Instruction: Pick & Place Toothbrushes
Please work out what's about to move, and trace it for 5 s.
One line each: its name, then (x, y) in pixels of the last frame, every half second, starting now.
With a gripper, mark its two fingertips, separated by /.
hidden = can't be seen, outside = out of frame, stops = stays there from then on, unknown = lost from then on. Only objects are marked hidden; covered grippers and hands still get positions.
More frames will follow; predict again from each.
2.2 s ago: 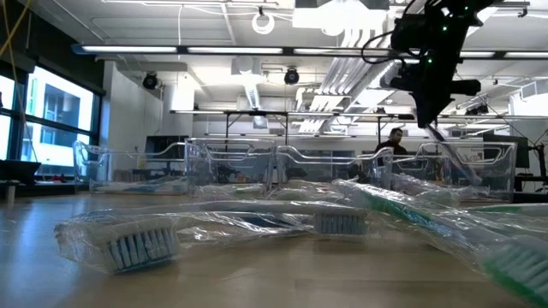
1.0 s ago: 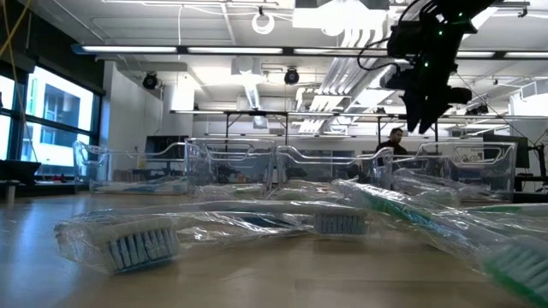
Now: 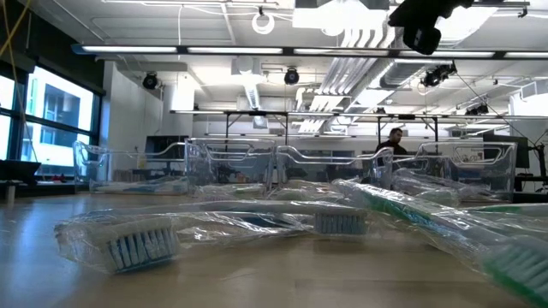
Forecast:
wrapped green toothbrush: (478, 208) (478, 208) (478, 208) (478, 208) (478, 208) (478, 208) (478, 208) (478, 208) (477, 200) (474, 182) (437, 72)
robot's right gripper: (391, 20)/(390, 23) (408, 0)/(406, 5) (413, 27)/(410, 31) (440, 75)/(422, 86) (463, 82)/(434, 96) (489, 124)/(455, 134) (475, 162)/(443, 165) (470, 217)/(438, 213) (461, 217)/(449, 215) (494, 201)/(490, 201) (457, 89)/(454, 90)

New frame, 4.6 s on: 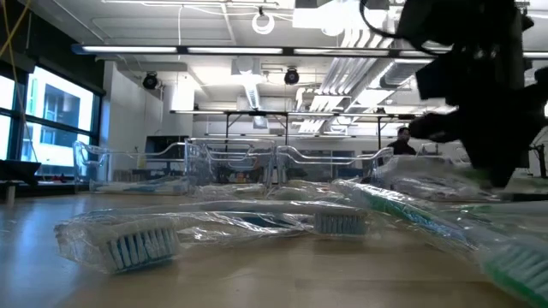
wrapped green toothbrush: (474, 178) (427, 45) hidden hidden hidden hidden hidden hidden hidden hidden (285, 21)
robot's right gripper: (494, 184)/(490, 185) (435, 57)/(432, 59) outside outside outside outside outside outside outside outside outside

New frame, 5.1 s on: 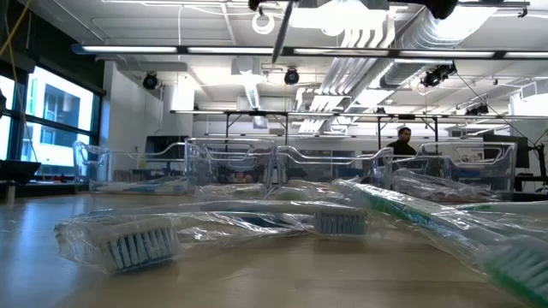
wrapped green toothbrush: (285, 21) (258, 69) (243, 104) (237, 129) (231, 154) (229, 170) (230, 179) (230, 188) stops
robot's left gripper: outside (267, 60)/(267, 60) (260, 102)/(260, 102) (257, 135)/(257, 135) (248, 157)/(248, 156) (248, 163)/(249, 162) (244, 165)/(251, 162) (244, 165)/(251, 162) (245, 165)/(251, 162) (257, 149)/(262, 147) (270, 84)/(274, 83)
robot's right gripper: outside outside outside/(387, 2) stops

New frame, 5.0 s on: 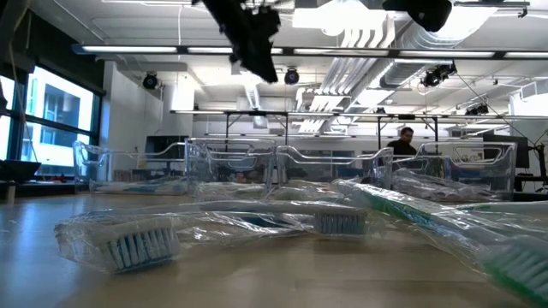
robot's left gripper: (270, 84)/(274, 83) outside outside outside outside outside outside outside outside outside outside
robot's right gripper: outside/(385, 6) outside/(385, 6) outside/(385, 6) outside/(385, 7) outside/(385, 6) (379, 9)/(374, 27) (373, 83)/(370, 91) (390, 155)/(381, 151) (379, 183)/(373, 181) (377, 189)/(371, 188) (373, 197)/(369, 196)

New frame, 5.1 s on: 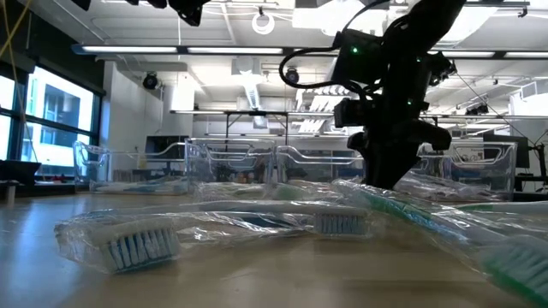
wrapped pink toothbrush: (337, 194) (338, 192) (326, 136) (327, 91) (337, 126) (337, 160) (334, 181) (333, 186) stops
robot's right gripper: (375, 198)/(372, 197) (374, 194)/(373, 194) (359, 145)/(358, 145) (355, 88)/(355, 88) (363, 126)/(363, 126) (362, 155)/(362, 155) (357, 154)/(357, 152) (341, 87)/(341, 89) (359, 28)/(359, 28) (362, 51)/(362, 51) (375, 54)/(375, 55)

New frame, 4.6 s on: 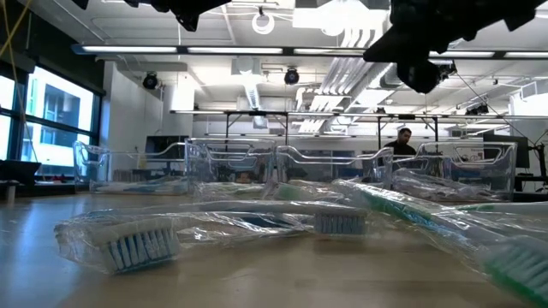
robot's left gripper: outside outside outside outside outside (223, 21)/(217, 12) (221, 26)/(214, 18) (220, 29)/(213, 20) (219, 29)/(213, 21) stops
robot's right gripper: (365, 57)/(365, 57) (380, 50)/(380, 50) (372, 54)/(372, 54) (382, 49)/(383, 49) (382, 111)/(382, 111) (407, 160)/(407, 160) (422, 161)/(423, 162) (417, 187)/(442, 192) (410, 206)/(432, 210) (430, 221)/(443, 222) (441, 221)/(443, 221)

